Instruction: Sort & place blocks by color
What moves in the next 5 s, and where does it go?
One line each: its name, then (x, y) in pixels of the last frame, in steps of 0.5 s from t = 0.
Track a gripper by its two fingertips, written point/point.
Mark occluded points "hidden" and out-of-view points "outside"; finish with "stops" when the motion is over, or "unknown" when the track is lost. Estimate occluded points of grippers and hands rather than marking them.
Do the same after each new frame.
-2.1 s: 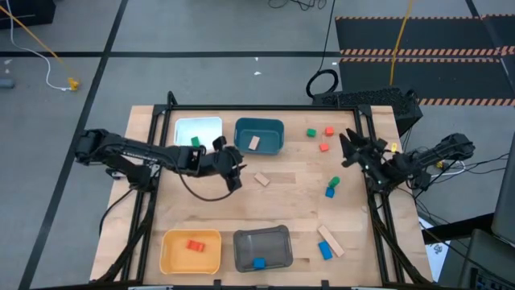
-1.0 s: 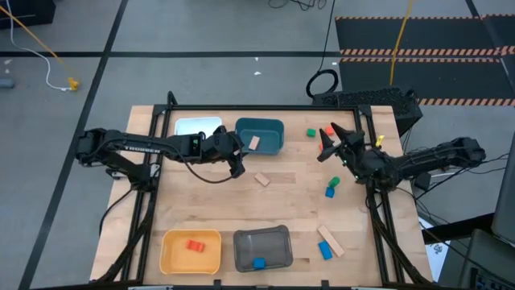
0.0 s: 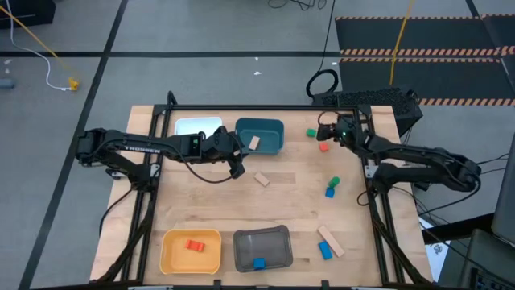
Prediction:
red cube: hidden hidden (329, 131) (329, 131) (321, 127) (305, 125) (292, 138) (287, 139) (279, 138) (274, 136) (273, 135)
robot's left gripper: (244, 146)/(248, 154) (244, 146)/(248, 154) (244, 146)/(248, 154) (244, 146)/(248, 154) (245, 148)/(248, 155) (258, 150)/(259, 159) (265, 146)/(266, 156) (268, 149)/(268, 162) (268, 140)/(270, 155) (270, 137)/(273, 151) (267, 134)/(271, 148)
robot's right gripper: (320, 122)/(330, 122) (322, 126)/(332, 125) (323, 129)/(333, 128) (323, 129)/(328, 129) (318, 125)/(322, 125) (300, 122)/(300, 122) (292, 139)/(291, 138) (289, 139)/(289, 138) (278, 139)/(277, 137) (275, 137)/(273, 136) (274, 136)/(273, 135)

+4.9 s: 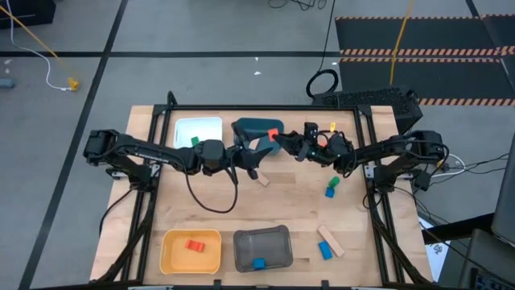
red cube: (273, 135) (273, 135) (272, 139) (272, 143) (272, 146) (269, 154) (259, 177) (232, 209) (200, 233) (191, 239) (196, 251)
robot's left gripper: (268, 133)/(272, 147) (262, 133)/(267, 146) (267, 134)/(272, 148) (271, 139)/(274, 153) (271, 141)/(274, 149) (271, 147)/(273, 155) (263, 170)/(264, 178) (230, 213)/(230, 222) (196, 231)/(198, 240) (189, 229)/(192, 238) (192, 237)/(193, 248)
robot's right gripper: (274, 138)/(272, 136) (276, 130)/(275, 128) (274, 140)/(273, 138) (273, 144)/(272, 142) (274, 146)/(272, 143) (282, 144)/(280, 139) (291, 138)/(292, 134) (290, 156)/(292, 152) (292, 172)/(295, 168) (297, 183)/(300, 179) (297, 183)/(300, 179)

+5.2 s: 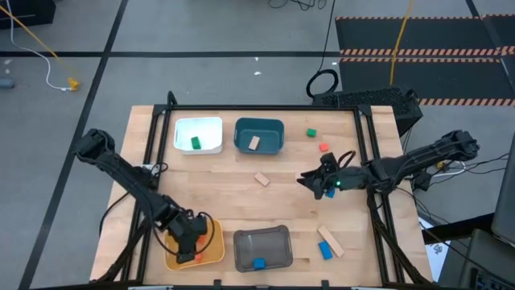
robot's left gripper: (196, 239)/(196, 252) (213, 249)/(208, 263) (243, 207)/(242, 222) (247, 189)/(249, 202) (247, 189)/(248, 203) (248, 178)/(250, 191) (249, 167)/(251, 179) stops
robot's right gripper: (298, 177)/(302, 173) (312, 162)/(318, 160) (321, 158)/(329, 155) (314, 130)/(322, 128) (323, 149)/(330, 146) (328, 169)/(336, 164) (331, 176)/(338, 171) (330, 179)/(338, 174) (329, 182)/(336, 177) (328, 184)/(333, 177) (334, 192)/(335, 183)

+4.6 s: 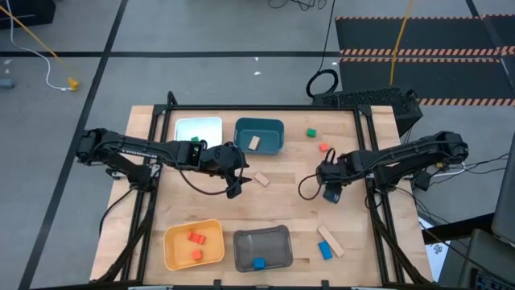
green cylinder: hidden hidden hidden hidden (304, 175) (291, 170) (283, 167) (282, 169) stops
robot's left gripper: (248, 166)/(251, 179) (248, 166)/(250, 179) (248, 166)/(250, 179) (248, 166)/(251, 179) (258, 166)/(260, 180) (274, 162)/(276, 176) (281, 157)/(282, 172) (283, 160)/(283, 176) (283, 161)/(283, 176) (283, 165)/(283, 173) (283, 166)/(283, 175)
robot's right gripper: (329, 185)/(333, 177) (335, 193)/(336, 183) (333, 191)/(334, 183) (331, 190)/(333, 185) (302, 179)/(304, 174) (284, 173)/(286, 167) (282, 170)/(283, 163) (279, 173)/(279, 166) (277, 173)/(277, 166) stops

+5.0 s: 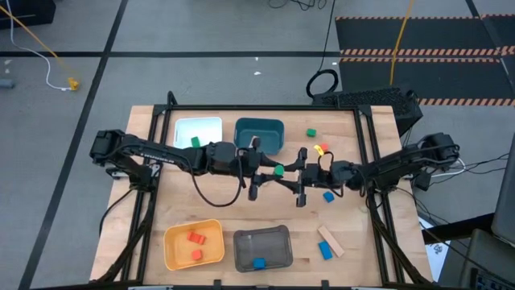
green cylinder: (278, 171) hidden hidden hidden hidden hidden hidden (211, 132) hidden hidden hidden
robot's left gripper: (283, 166)/(283, 175) (259, 129)/(261, 136) (223, 116)/(227, 122) (200, 130)/(205, 134) (200, 130)/(205, 135) (198, 129)/(207, 136) (213, 121)/(222, 128) (222, 126)/(229, 134) (226, 129)/(233, 137) stops
robot's right gripper: (276, 176)/(276, 167) (286, 162)/(289, 156) (287, 163)/(291, 157) (288, 164)/(291, 158) (288, 165)/(291, 158) (294, 166)/(297, 161) (306, 174)/(310, 170) (291, 196)/(292, 193) (300, 180)/(297, 173) (288, 169)/(290, 163) (312, 183)/(316, 180)

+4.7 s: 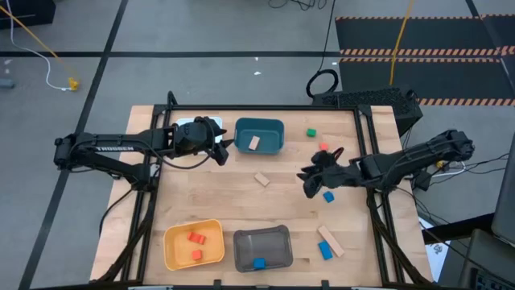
blue cube: (328, 197) hidden hidden hidden hidden hidden (282, 182) (277, 179) (277, 166) (276, 154) (267, 150)
robot's left gripper: (227, 131)/(233, 140) (227, 131)/(233, 140) (226, 131)/(233, 140) (226, 132)/(233, 140) (226, 132)/(233, 141) (226, 132)/(233, 141) (228, 138)/(235, 147) (250, 167)/(252, 179) (258, 156)/(262, 169) (261, 151)/(266, 164) (264, 147)/(268, 160)
robot's right gripper: (298, 173)/(301, 169) (318, 192)/(323, 189) (322, 195)/(331, 191) (319, 199)/(327, 194) (325, 200)/(330, 195) (324, 199)/(327, 195) (289, 184)/(291, 179) (276, 178)/(276, 172) (277, 164)/(277, 161) (279, 149)/(279, 147) (269, 148)/(269, 145)

